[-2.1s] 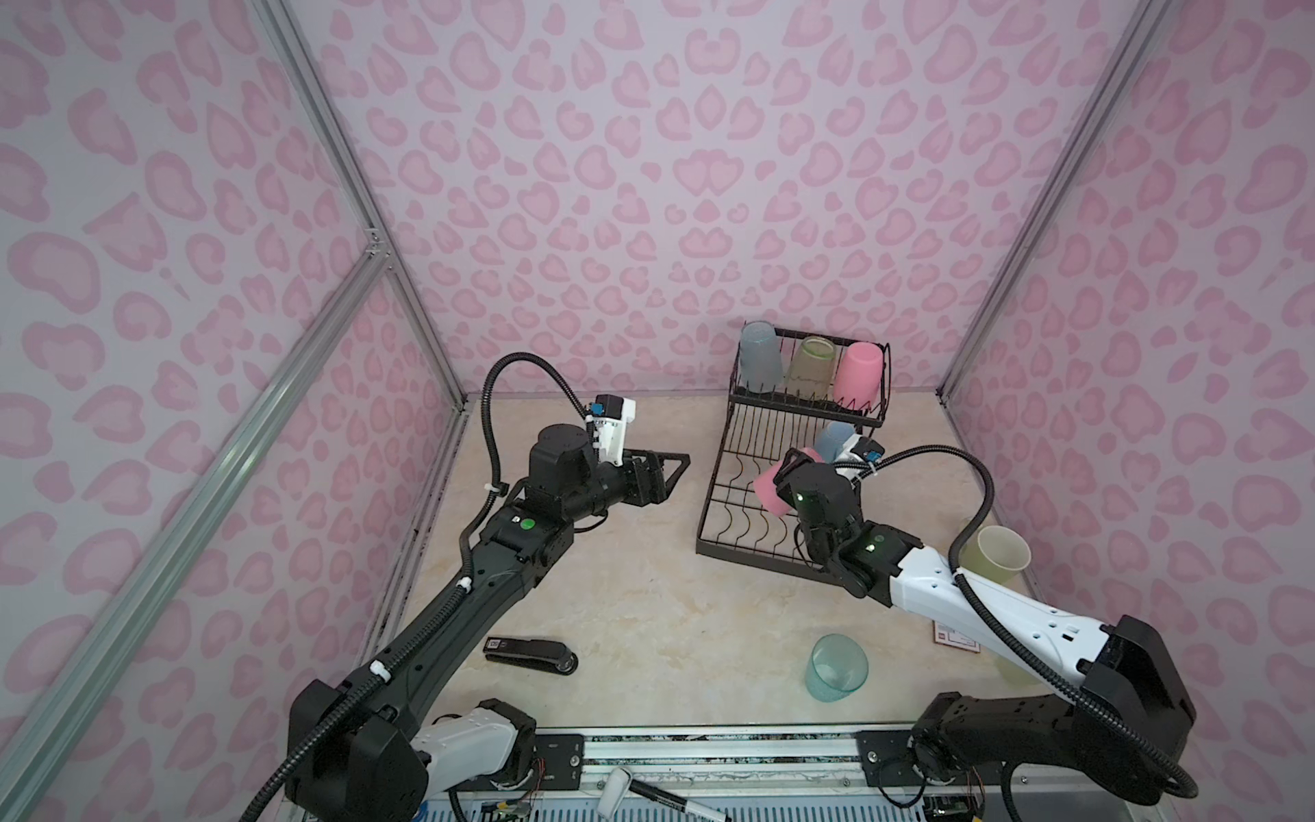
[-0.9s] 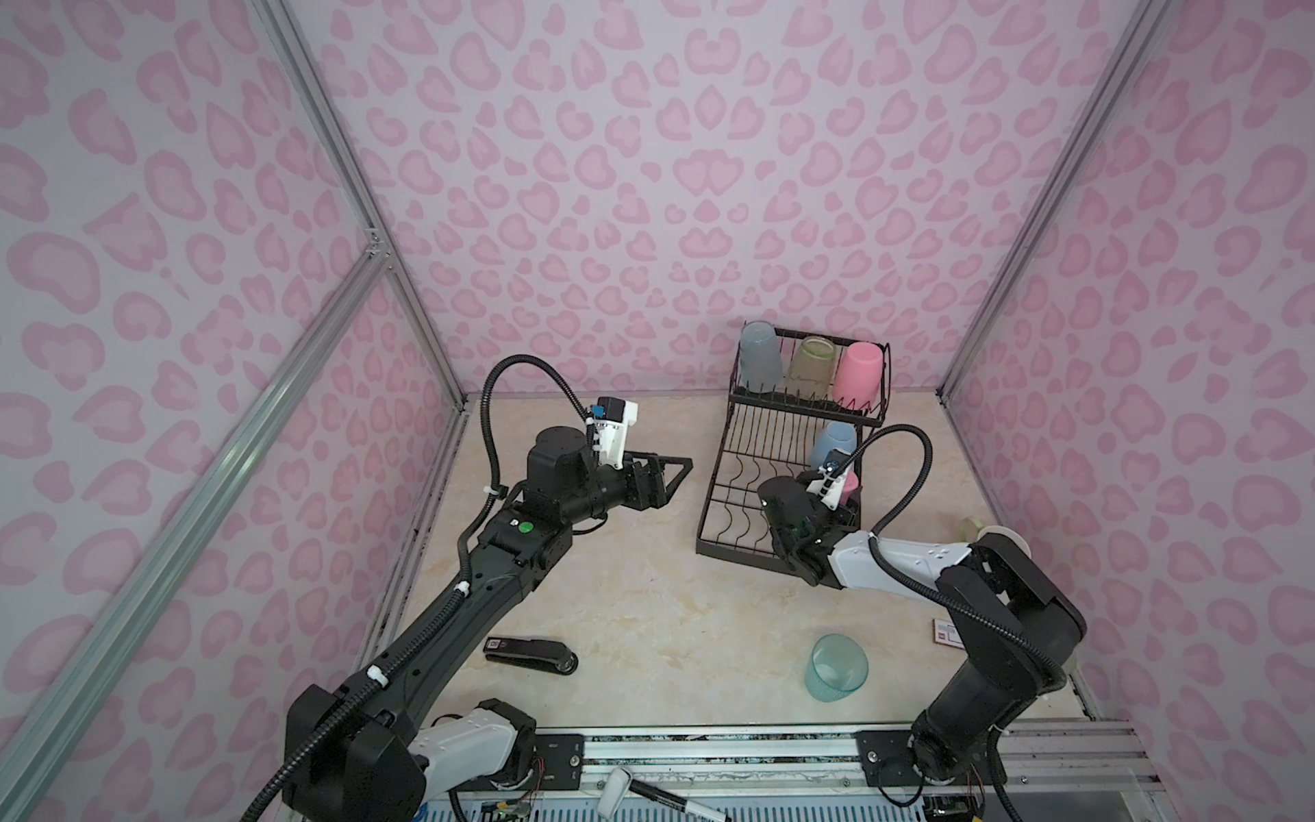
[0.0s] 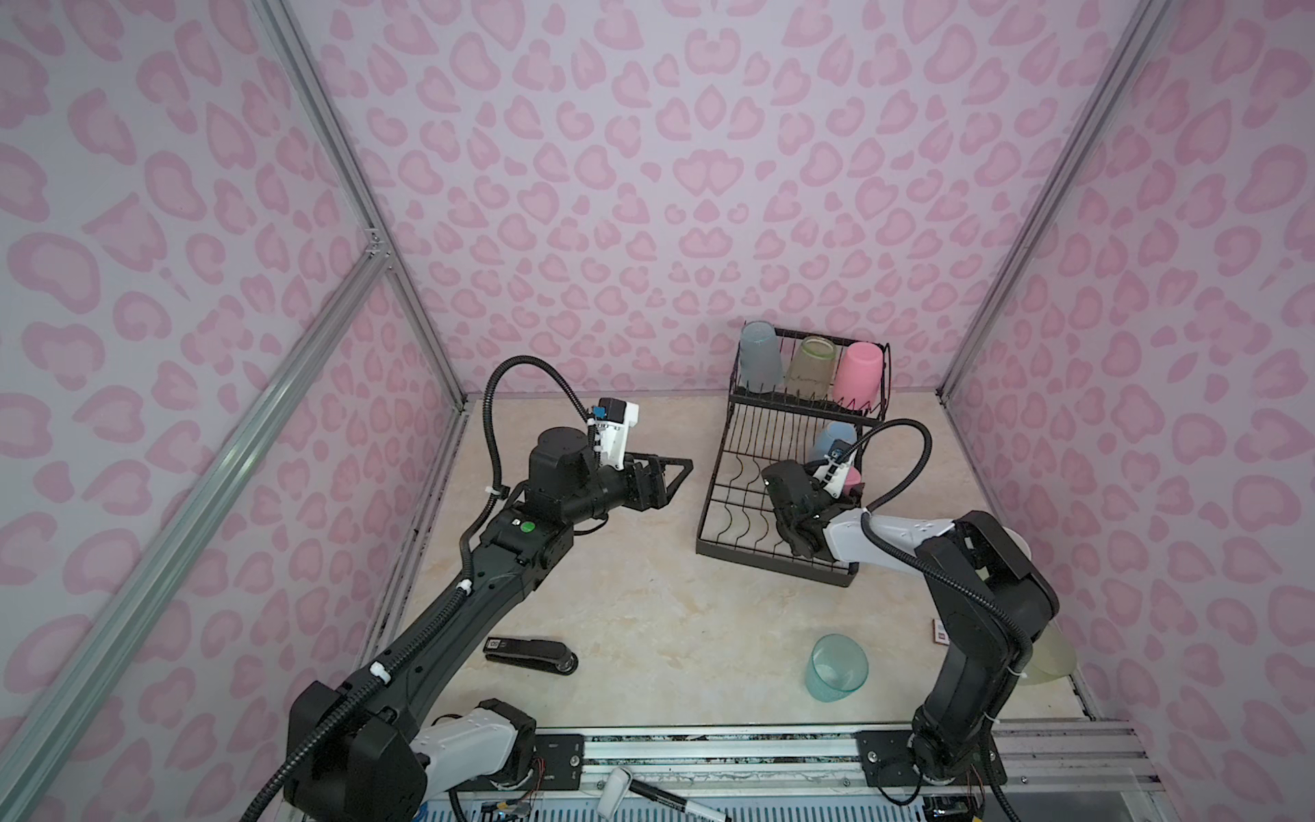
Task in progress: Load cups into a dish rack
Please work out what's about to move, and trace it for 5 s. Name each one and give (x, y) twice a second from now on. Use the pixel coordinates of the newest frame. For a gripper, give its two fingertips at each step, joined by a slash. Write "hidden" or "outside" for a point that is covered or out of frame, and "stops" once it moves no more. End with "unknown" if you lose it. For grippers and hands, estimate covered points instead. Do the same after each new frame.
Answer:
robot's left gripper: (659, 459)/(691, 465) (658, 459)/(690, 465) (658, 459)/(691, 465) (657, 458)/(690, 465) (654, 457)/(689, 463) (650, 457)/(686, 462) (653, 460)/(689, 465) (699, 490)/(738, 507) (751, 590)/(782, 626) (798, 610)/(824, 648) (815, 624)/(837, 657)
robot's right gripper: (829, 469)/(859, 485) (827, 471)/(859, 490) (815, 473)/(858, 492) (811, 472)/(859, 488) (812, 465)/(863, 480) (830, 467)/(881, 481) (874, 491)/(923, 509) (921, 505)/(965, 530) (925, 521)/(968, 548) (922, 532)/(965, 559) (918, 533)/(960, 560)

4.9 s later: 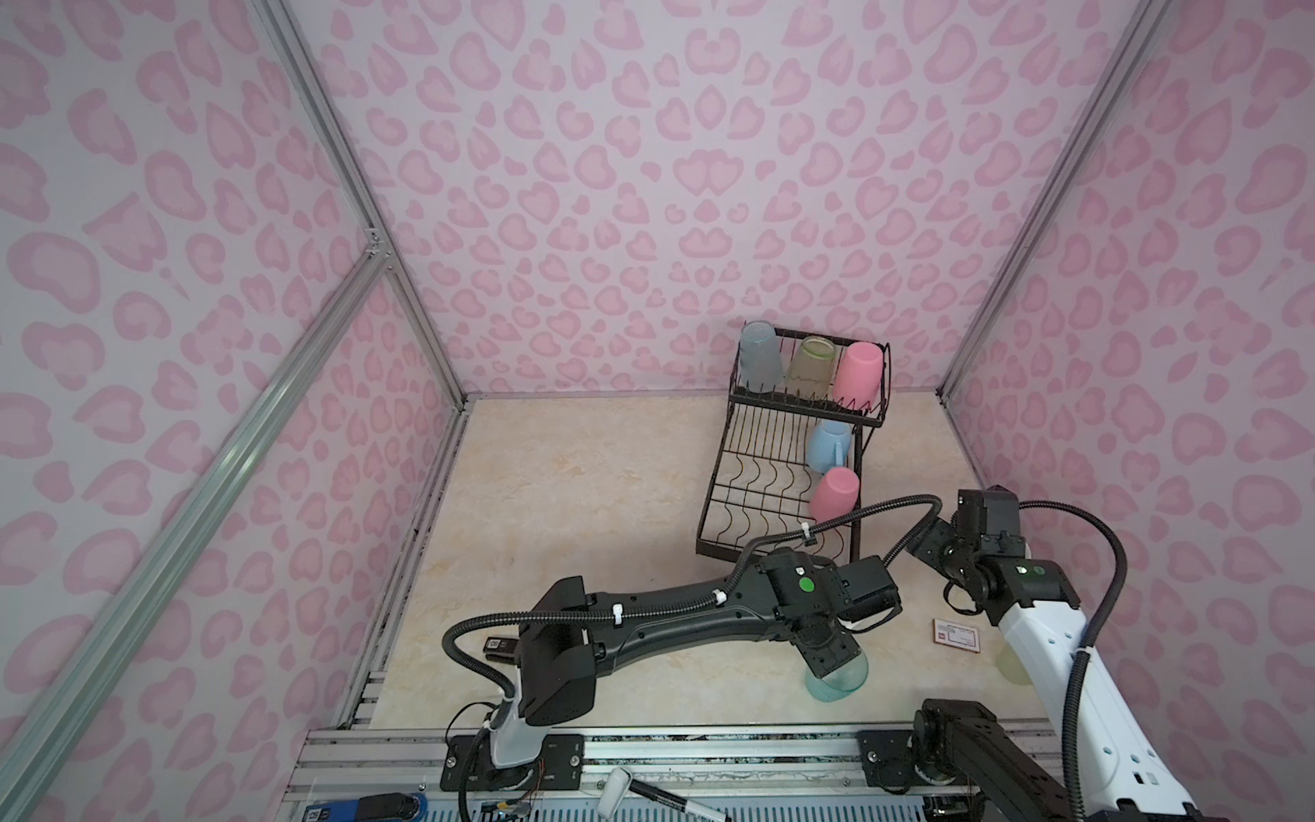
translucent teal cup: (836, 668) (836, 668) (836, 668) (820, 642) (818, 639) (818, 639) (816, 636) (810, 623) (785, 580) (781, 530) (790, 502)
robot's left gripper: (813, 622)/(835, 657) (816, 625)/(834, 654) (820, 630)/(826, 640) (797, 590)/(801, 593) (775, 565)/(786, 573) (797, 598)/(819, 622) (806, 608)/(817, 622) (802, 607)/(804, 610) (766, 559)/(768, 561) (738, 521)/(741, 522) (763, 485)/(765, 486)
robot's right gripper: (919, 534)/(961, 561) (916, 534)/(958, 561) (917, 532)/(959, 559) (917, 527)/(958, 553) (899, 522)/(943, 546) (915, 529)/(957, 557) (912, 531)/(952, 559) (912, 529)/(952, 557) (881, 523)/(923, 546) (844, 506)/(879, 533) (867, 484)/(877, 522)

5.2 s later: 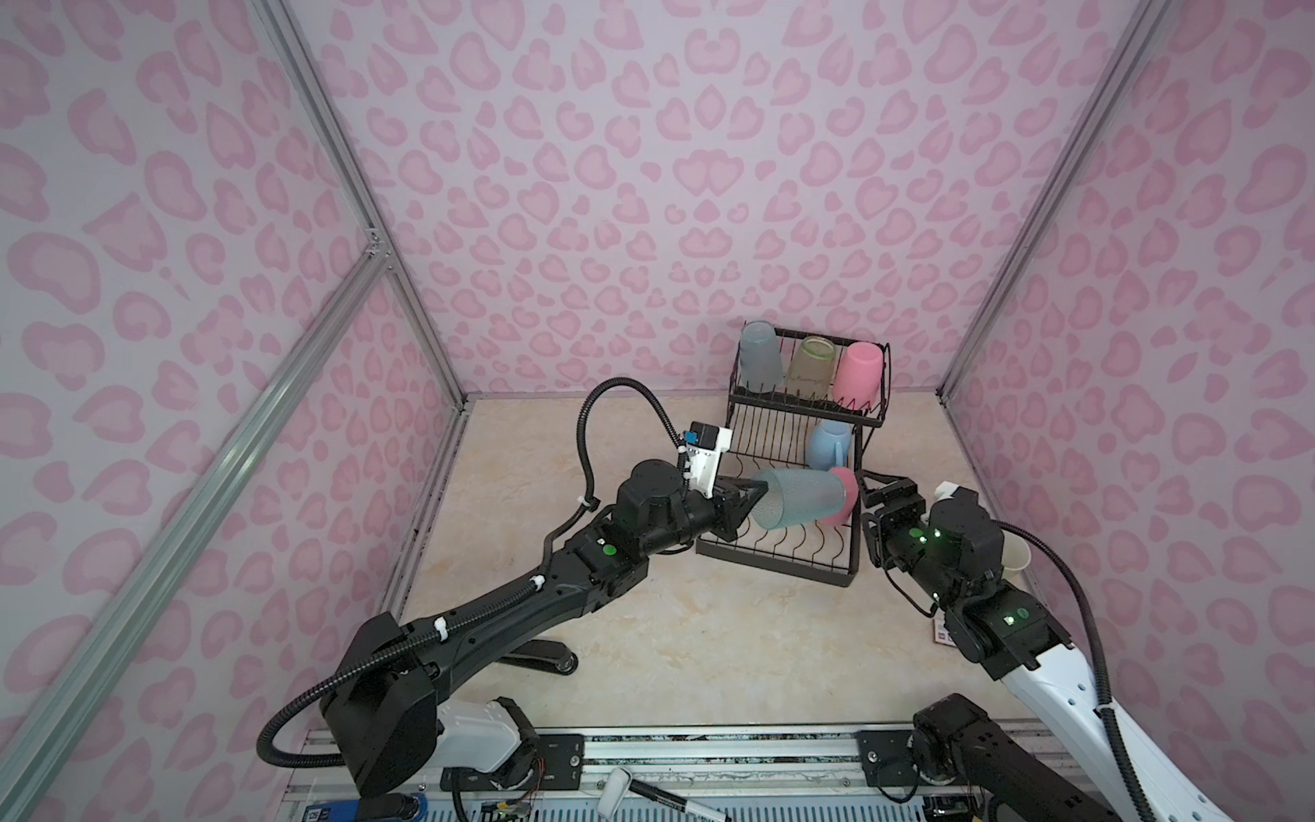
translucent teal cup: (797, 497) (804, 493) (811, 489) (818, 485) (827, 507) (834, 524) hidden hidden hidden hidden hidden
robot's left gripper: (764, 485)/(767, 486) (773, 486)/(775, 487) (790, 477)/(792, 477) (794, 472)/(801, 474) (770, 471)/(795, 479) (729, 476)/(762, 484) (692, 486)/(730, 492) stops
robot's right gripper: (859, 473)/(862, 512) (842, 457)/(833, 496) (839, 448)/(827, 488) (837, 450)/(827, 481) (856, 456)/(858, 487) (846, 488)/(876, 511) (828, 502)/(867, 517) (826, 506)/(863, 522) stops

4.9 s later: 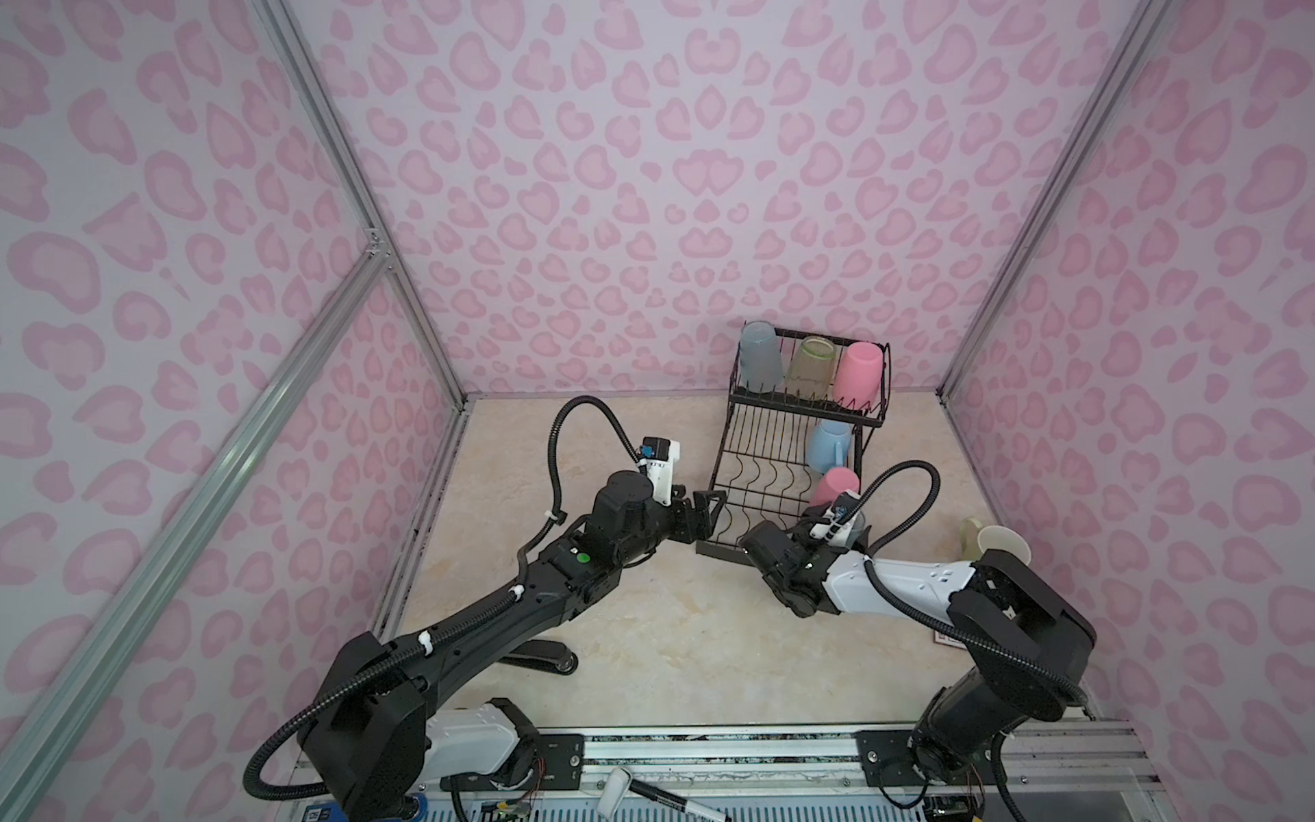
robot's left gripper: (686, 489)/(725, 495) (687, 490)/(726, 496) (688, 491)/(727, 497) (690, 492)/(729, 498) (691, 493)/(729, 499) (693, 492)/(731, 499) (724, 492)/(759, 510) (743, 501)/(776, 528) stops
robot's right gripper: (833, 506)/(865, 527) (831, 515)/(864, 537) (825, 509)/(867, 535) (818, 492)/(863, 518) (820, 485)/(867, 509) (858, 477)/(904, 504) (977, 513)/(1009, 555) (1001, 518)/(1020, 561) (1003, 510)/(1019, 550) (987, 505)/(1005, 541) (984, 517)/(1003, 551)

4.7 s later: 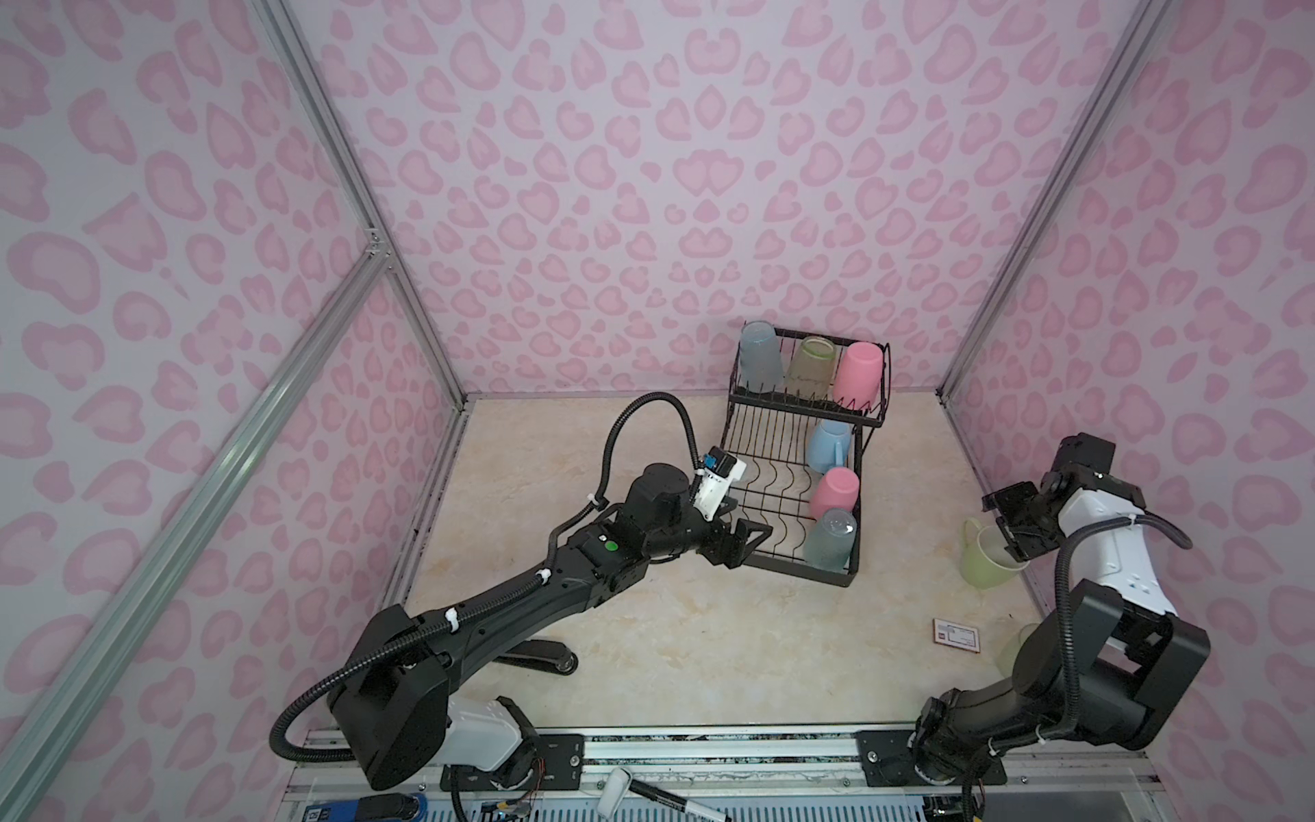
light green mug: (994, 555) (994, 555) (994, 557) (995, 559) (999, 561) (995, 548) (991, 536) (983, 521) (955, 505) (872, 498) (805, 483)
robot's left gripper: (738, 505)/(771, 531) (737, 504)/(770, 530) (735, 502)/(768, 528) (733, 501)/(767, 526) (734, 500)/(767, 525) (737, 501)/(770, 524) (743, 499)/(777, 519) (742, 498)/(779, 509) (724, 507)/(759, 503) (719, 518)/(750, 503) (716, 530)/(738, 504)
robot's right gripper: (987, 511)/(1006, 546) (984, 518)/(1001, 551) (991, 527)/(1002, 557) (996, 532)/(1003, 553) (992, 536)/(995, 544) (990, 534)/(991, 537) (988, 524)/(990, 527) (977, 508)/(979, 510) (950, 503)/(952, 504) (863, 506)/(865, 506) (794, 499)/(796, 498)

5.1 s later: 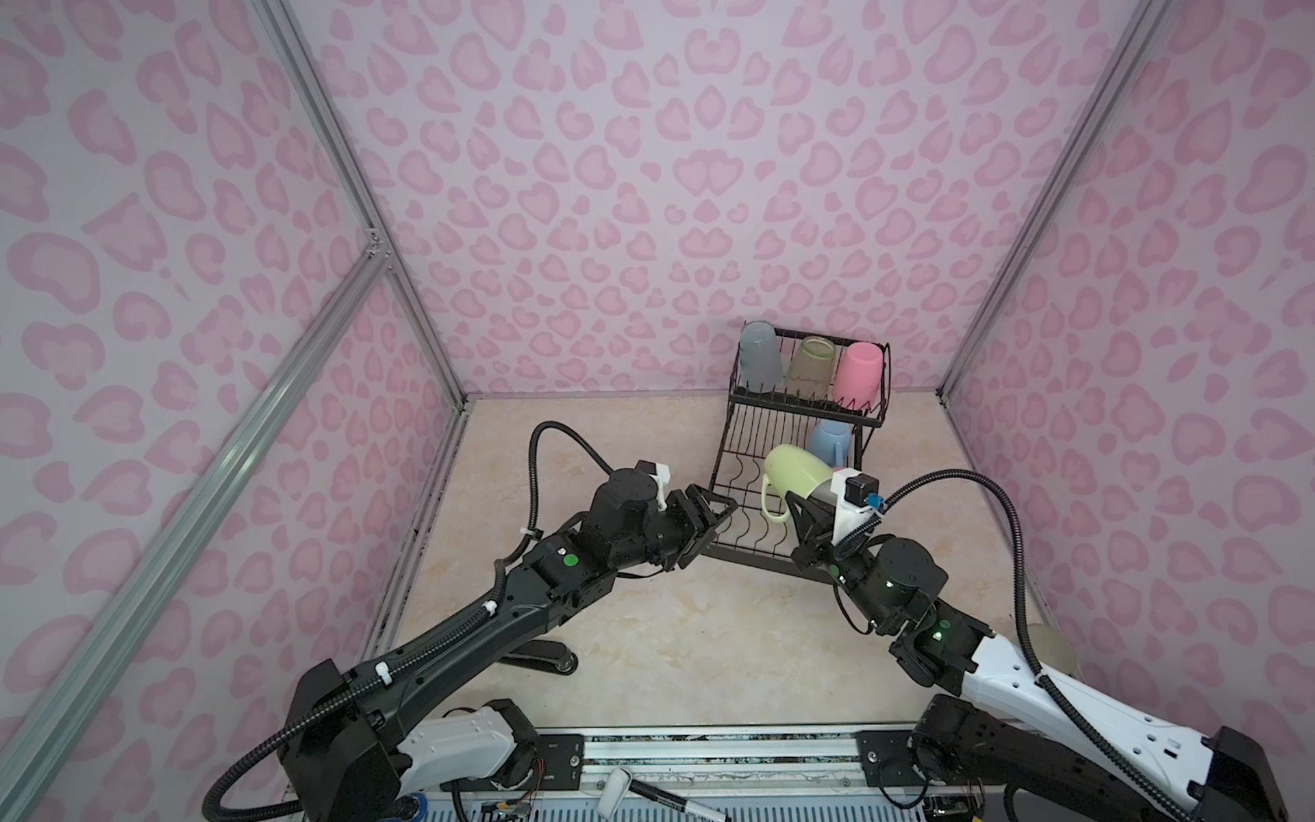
light green mug: (797, 479) (785, 466) (785, 458) (779, 457) (773, 456) (776, 454) (780, 452) (775, 454) (757, 466) (747, 477) (751, 484)
robot's left gripper: (716, 530)/(736, 503) (719, 515)/(727, 487) (720, 496)/(718, 473) (733, 492)/(731, 472) (746, 485)/(745, 467) (757, 477)/(757, 469) (758, 473)/(759, 468) (752, 474)/(753, 470) (737, 479)/(740, 476) (726, 486)/(732, 485) (737, 496)/(744, 497)
robot's right gripper: (789, 494)/(791, 493) (777, 481)/(779, 480) (776, 474)/(778, 474) (763, 472)/(765, 472) (761, 471)/(764, 470) (764, 470)/(767, 469) (767, 471)/(769, 470) (759, 476)/(783, 472) (777, 490)/(807, 486) (833, 485)/(865, 491) (870, 502)/(901, 514)

